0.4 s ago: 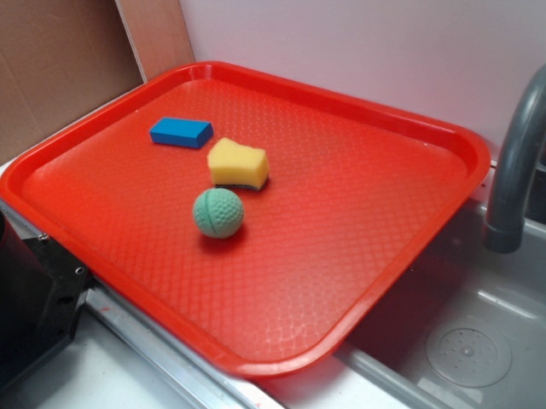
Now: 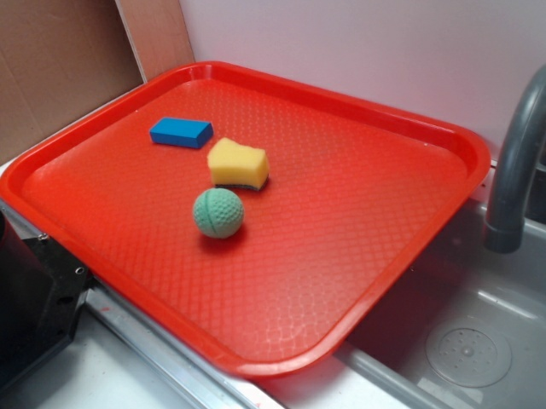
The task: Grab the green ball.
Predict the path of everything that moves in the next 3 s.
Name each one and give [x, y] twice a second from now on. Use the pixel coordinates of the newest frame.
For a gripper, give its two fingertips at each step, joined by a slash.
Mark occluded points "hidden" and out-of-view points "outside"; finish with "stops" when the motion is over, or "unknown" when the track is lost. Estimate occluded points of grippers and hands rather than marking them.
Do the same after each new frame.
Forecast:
robot's right gripper: outside [10, 2]/[71, 7] [71, 83]/[152, 76] [136, 166]/[214, 158] [184, 217]/[256, 215] [203, 234]/[257, 233] [192, 201]/[229, 206]

